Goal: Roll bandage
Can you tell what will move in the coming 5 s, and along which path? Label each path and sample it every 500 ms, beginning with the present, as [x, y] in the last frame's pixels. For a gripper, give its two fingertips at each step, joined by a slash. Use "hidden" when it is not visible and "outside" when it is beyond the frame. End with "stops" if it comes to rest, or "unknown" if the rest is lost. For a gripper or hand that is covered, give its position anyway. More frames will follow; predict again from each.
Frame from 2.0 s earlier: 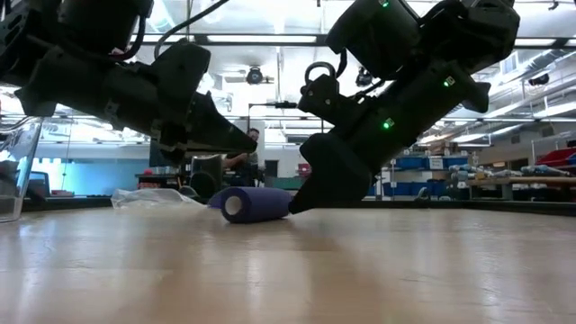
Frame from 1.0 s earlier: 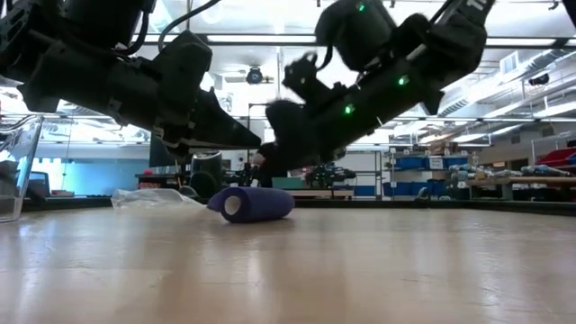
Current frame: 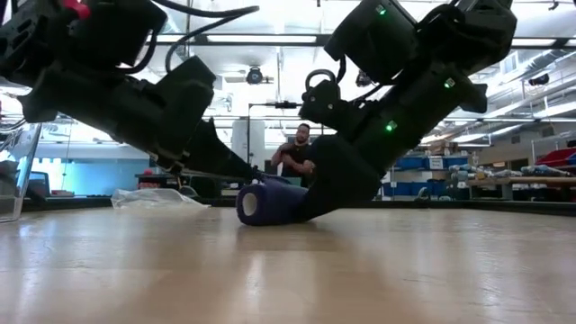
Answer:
purple bandage roll: [275, 203] [294, 201] [301, 199] [328, 210] [320, 208] [325, 209] [332, 210] [336, 210] [335, 209] [336, 209] [343, 210]
robot's left gripper: [253, 176]/[254, 176] [276, 199]/[276, 199] [275, 199]/[276, 199] [276, 198]/[276, 198] [277, 195]/[277, 195] [293, 178]/[293, 178] [293, 181]/[293, 181] [301, 185]/[302, 185] [303, 185]/[304, 185] [307, 180]/[308, 180] [307, 179]/[307, 179]
robot's right gripper: [296, 219]/[296, 219] [295, 203]/[295, 203] [289, 180]/[289, 180] [294, 180]/[295, 180] [296, 158]/[296, 158] [307, 186]/[307, 186] [327, 200]/[327, 200] [328, 201]/[328, 201] [325, 185]/[325, 185] [312, 181]/[312, 181] [332, 193]/[332, 193]

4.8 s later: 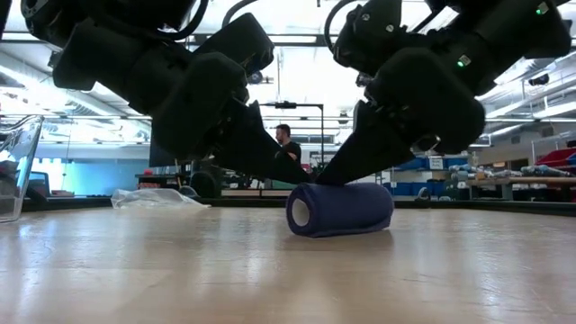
purple bandage roll: [339, 210] [349, 211] [355, 210] [361, 210] stops
clear plastic zip bag: [157, 199] [157, 199] [157, 199] [157, 199] [157, 199] [157, 199] [158, 199] [158, 200] [180, 201] [215, 203] [250, 205]
robot's left gripper: [308, 179]/[308, 179] [307, 176]/[307, 176] [301, 163]/[301, 163] [201, 165]/[201, 165] [178, 176]/[179, 179] [167, 187]/[170, 195] [166, 204]/[166, 206] [183, 189]/[183, 189] [164, 179]/[164, 179] [212, 206]/[213, 206] [258, 169]/[258, 170]
robot's right gripper: [322, 189]/[322, 189] [342, 197]/[342, 197] [372, 223]/[371, 222] [427, 156]/[417, 157] [413, 94]/[411, 96] [414, 94]/[407, 97] [415, 94]/[410, 96] [365, 71]/[365, 73] [340, 88]/[341, 88] [341, 86]/[341, 86] [354, 95]/[354, 96]

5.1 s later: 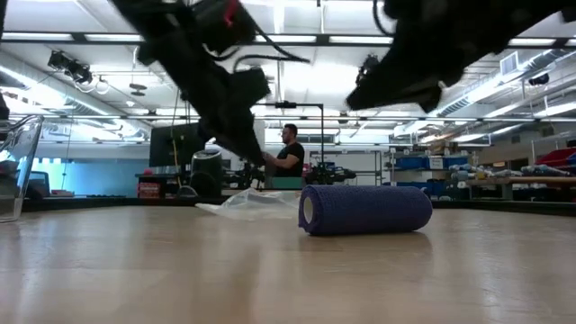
clear plastic zip bag: [257, 205] [257, 205] [257, 205] [257, 205] [257, 205] [258, 205] [262, 205] [270, 205] [288, 195] [309, 179] [331, 164]
robot's left gripper: [263, 164]/[264, 164] [260, 139]/[260, 138] [244, 168]/[249, 162] [178, 206]/[186, 205] [191, 217]/[200, 210] [199, 211]/[212, 200] [209, 206]/[221, 193] [210, 218]/[224, 207] [243, 207]/[251, 202] [274, 192]/[274, 192] [283, 119]/[283, 119]
robot's right gripper: [347, 105]/[347, 106] [309, 158]/[314, 163] [301, 169]/[308, 175] [299, 166]/[306, 172] [297, 163]/[304, 169] [292, 155]/[299, 162] [289, 151]/[296, 158] [287, 149]/[294, 156] [287, 148]/[294, 155] [288, 143]/[293, 150] [321, 84]/[321, 89]

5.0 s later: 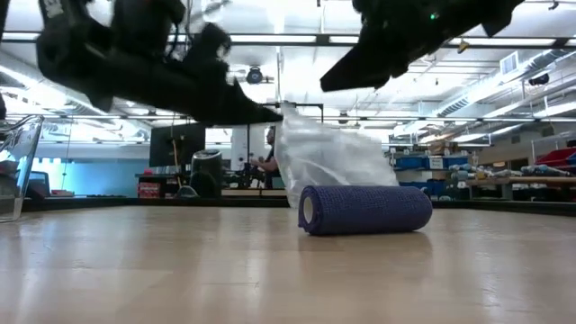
clear plastic zip bag: [331, 164] [332, 154] [333, 146] [333, 140] [330, 137] [328, 129] [315, 121] [317, 121] [316, 119] [315, 119] [320, 116]
robot's left gripper: [283, 119]/[283, 119] [294, 96]/[294, 96] [303, 80]/[303, 80] [301, 78]/[301, 78] [303, 73]/[303, 73] [297, 54]/[300, 50] [309, 33]/[313, 24] [309, 37]/[310, 35] [307, 44]/[308, 41] [307, 48]/[307, 48] [308, 43]/[308, 43]
robot's right gripper: [321, 84]/[321, 89] [324, 78]/[321, 83] [325, 84]/[324, 86] [330, 74]/[323, 82] [326, 90]/[326, 90] [329, 72]/[329, 72] [324, 55]/[324, 55] [325, 55]/[325, 55] [325, 55]/[325, 55] [325, 55]/[325, 55] [329, 29]/[326, 36]

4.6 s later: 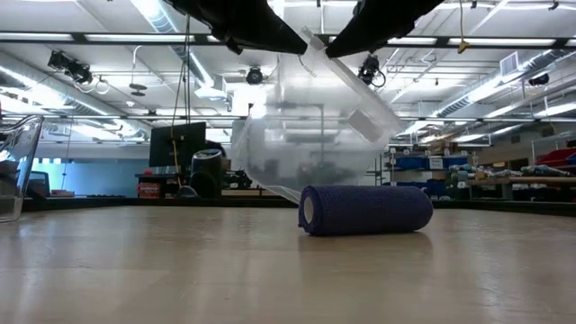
clear plastic zip bag: [315, 119] [321, 115] [328, 110] [326, 108] [315, 101] [300, 83] [304, 83] [308, 84] [311, 82] [314, 82] [306, 80]
robot's left gripper: [306, 48]/[306, 48] [310, 40]/[310, 40] [312, 34]/[312, 34] [314, 31]/[314, 31] [314, 29]/[314, 29] [304, 1]/[304, 1] [297, 7]/[297, 7] [297, 4]/[298, 4] [298, 2]/[298, 2] [297, 5]/[297, 5] outside
robot's right gripper: [328, 53]/[327, 54] [329, 27]/[325, 35] [325, 25]/[322, 32] [324, 32]/[324, 32] [343, 51]/[342, 52] [372, 84]/[372, 84] [378, 56]/[376, 60] [348, 25]/[348, 33] [342, 40]/[342, 41] [351, 44]/[351, 46] [374, 69]/[373, 71]

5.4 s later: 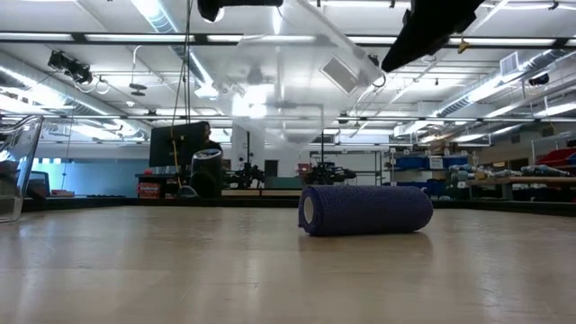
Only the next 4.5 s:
clear plastic zip bag: [293, 74] [296, 74] [298, 74] [300, 75] [300, 62] [306, 42] [315, 30] [321, 22] stops
robot's right gripper: [385, 66]/[383, 70] [362, 29]/[362, 35] [358, 46]/[358, 47] [371, 59]/[371, 60] [398, 35]/[396, 40] outside/[383, 5] outside outside outside outside

